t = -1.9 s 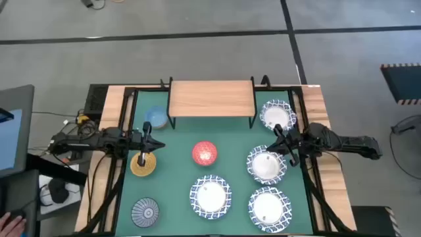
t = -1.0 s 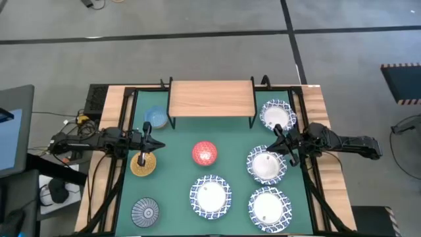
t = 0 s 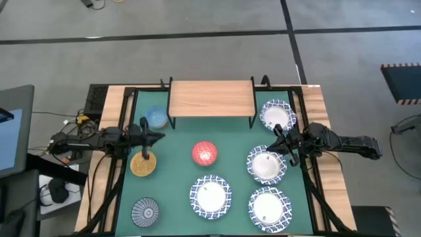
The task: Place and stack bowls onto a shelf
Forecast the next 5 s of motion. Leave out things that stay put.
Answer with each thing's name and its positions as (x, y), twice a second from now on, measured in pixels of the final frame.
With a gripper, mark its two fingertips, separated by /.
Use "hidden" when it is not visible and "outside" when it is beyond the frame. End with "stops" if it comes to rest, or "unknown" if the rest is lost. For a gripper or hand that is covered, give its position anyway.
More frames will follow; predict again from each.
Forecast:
blue and white patterned plate: (278, 116) (278, 116) (278, 116) (278, 116) (278, 116) (278, 116) (278, 115) (272, 111) (269, 111) (270, 111) (273, 93)
robot's left gripper: (165, 134)/(165, 134) (161, 122)/(161, 122) (164, 122)/(164, 122) (163, 118)/(163, 118) (167, 116)/(168, 119) stops
robot's right gripper: (267, 150)/(266, 149) (266, 141)/(265, 140) (268, 119)/(268, 118) (268, 108)/(268, 108) (283, 106)/(288, 107) (288, 111)/(295, 112) (293, 118)/(299, 119) (282, 119)/(285, 119) (282, 115)/(289, 116) (278, 119)/(287, 121) (284, 110)/(284, 110)

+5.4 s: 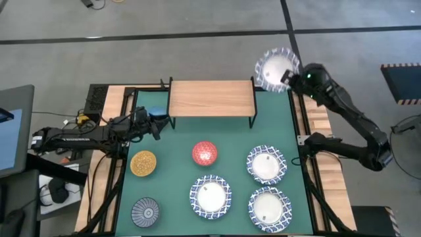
blue and white patterned plate: (277, 70) (251, 83) (235, 91) stops
blue and white patterned plate: (266, 165) (266, 165) (266, 165) (266, 165) (266, 165) (266, 165) (257, 158) (247, 151) (241, 136) (237, 118) (236, 99)
robot's left gripper: (169, 116)/(171, 118) (170, 116)/(172, 118) (179, 120)/(181, 124) (181, 117)/(183, 121) (180, 116)/(183, 121) (181, 120)/(184, 124) (193, 129)/(195, 133) (203, 122)/(206, 128) (216, 108)/(221, 118) (222, 105)/(226, 114) (221, 90)/(221, 90)
robot's right gripper: (288, 76)/(288, 77) (253, 85)/(253, 85) (244, 92)/(248, 92) (260, 90)/(267, 89) (272, 135)/(279, 131) (273, 155)/(278, 151) (272, 152)/(272, 152) (258, 141)/(258, 141) (253, 123)/(253, 122) (252, 112)/(252, 112) (256, 100)/(258, 98)

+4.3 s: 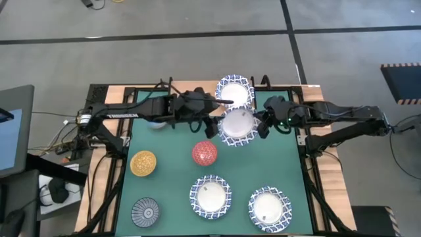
blue and white patterned plate: (237, 125) (237, 106) (236, 88) (236, 89) (235, 93) stops
blue and white patterned plate: (270, 209) (270, 209) (270, 209) (270, 209) (270, 209) (270, 209) (270, 209) (269, 209) (257, 211) (242, 194) (243, 163)
robot's left gripper: (220, 105)/(224, 116) (223, 105)/(223, 105) (216, 70)/(216, 70) (220, 80)/(222, 81) (215, 82)/(221, 85) (215, 91)/(222, 98) (204, 118)/(210, 127) (200, 141)/(204, 151) (200, 154)/(204, 164) (201, 158)/(205, 168) (201, 152)/(205, 161)
robot's right gripper: (253, 114)/(253, 114) (252, 108)/(253, 107) (267, 89)/(272, 85) (272, 95)/(278, 93) (274, 107)/(280, 104) (268, 155)/(271, 150) (272, 188)/(275, 182) (275, 198)/(278, 193) (265, 200)/(265, 200) (250, 183)/(250, 183) (252, 150)/(252, 150)

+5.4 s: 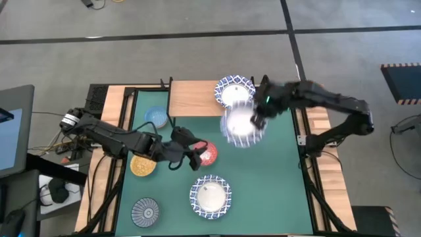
blue and white patterned plate: (243, 124) (238, 81) (237, 84) (238, 86) (237, 90) stops
robot's left gripper: (202, 140)/(208, 147) (203, 135)/(208, 142) (203, 137)/(208, 143) (203, 137)/(208, 144) (202, 133)/(208, 139) (201, 132)/(207, 138) (202, 133)/(208, 139) (203, 135)/(208, 142) (200, 174)/(203, 183) (193, 183)/(198, 190) (199, 185)/(202, 191)
robot's right gripper: (253, 111)/(253, 111) (251, 78)/(251, 78) (250, 80)/(251, 80) (251, 81)/(252, 81) (248, 78)/(254, 75) (248, 91)/(253, 88) (251, 92)/(257, 90) (244, 120)/(249, 116) (260, 149)/(265, 145) (246, 164)/(251, 159) (252, 167)/(257, 162)

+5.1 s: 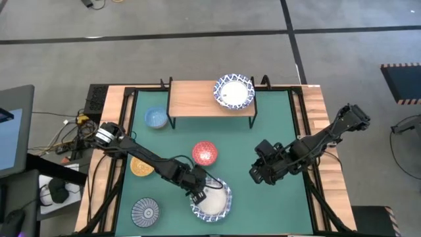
blue and white patterned plate: (211, 199) (220, 182) (229, 164) (232, 121) (233, 89) (233, 89) (233, 91) (234, 91) stops
red patterned bowl: (205, 153) (205, 153) (205, 153) (205, 153) (205, 153) (205, 153) (205, 153) (205, 153) (205, 153) (205, 153) (204, 140)
robot's left gripper: (200, 186)/(202, 190) (212, 168)/(212, 168) (220, 148)/(220, 148) (213, 133)/(216, 138) (196, 124)/(201, 131) (194, 120)/(199, 126) (194, 128)/(199, 134) (190, 133)/(196, 139) (194, 136)/(200, 141) (196, 143)/(199, 146) (198, 145)/(198, 145)
robot's right gripper: (253, 165)/(258, 161) (239, 163)/(242, 157) (236, 155)/(239, 149) (238, 121)/(239, 121) (244, 79)/(244, 79) (242, 81)/(247, 81) (239, 84)/(244, 79) (236, 96)/(240, 90) (239, 82)/(243, 76) (243, 86)/(248, 81) (243, 97)/(248, 92)

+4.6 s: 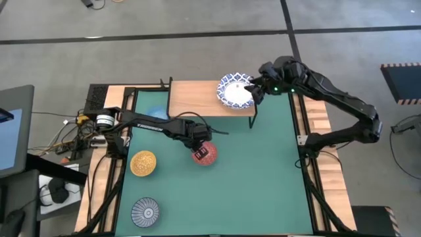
red patterned bowl: (205, 153) (204, 137) (204, 120) (199, 104) (187, 88) (188, 92) stops
robot's left gripper: (196, 144)/(198, 146) (199, 140)/(199, 140) (198, 104)/(198, 104) (183, 87)/(183, 87) (179, 80)/(179, 80) (180, 87)/(181, 87) (180, 78)/(184, 82) (173, 101)/(177, 106) (159, 153)/(159, 158) (144, 181)/(142, 185) (143, 191)/(141, 196)
robot's right gripper: (244, 88)/(249, 82) (244, 102)/(250, 96) (227, 112)/(231, 105) (219, 103)/(224, 96) (223, 100)/(228, 93) (223, 99)/(229, 93) (223, 101)/(228, 95) (209, 122)/(214, 116) (180, 164)/(185, 159) (159, 191)/(164, 186) (157, 203)/(161, 198)

